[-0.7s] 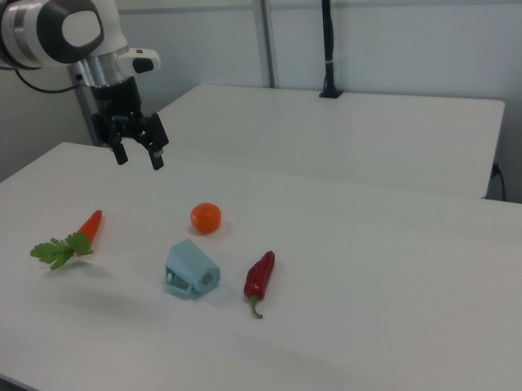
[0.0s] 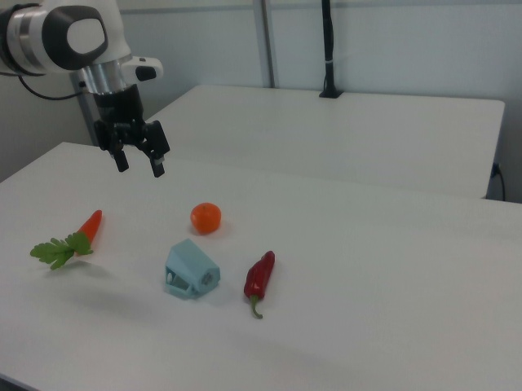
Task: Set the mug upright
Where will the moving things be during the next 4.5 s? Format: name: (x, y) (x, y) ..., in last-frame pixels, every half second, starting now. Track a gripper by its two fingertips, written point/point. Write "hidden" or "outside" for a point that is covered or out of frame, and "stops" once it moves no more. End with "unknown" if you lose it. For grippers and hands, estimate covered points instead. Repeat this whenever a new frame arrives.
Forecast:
light blue faceted mug: (193, 269) (193, 269) (193, 269) (189, 268) (184, 268) (175, 262) (149, 238) (141, 236) (141, 241) (140, 245)
black robot gripper: (123, 170)/(159, 176) (140, 206)/(170, 204) (158, 242)/(180, 232) (168, 258)/(186, 247) (174, 259)/(188, 252) (174, 256)/(186, 252) (151, 234)/(162, 232) (145, 216)/(165, 215) (146, 200)/(176, 199) (146, 189)/(184, 188)

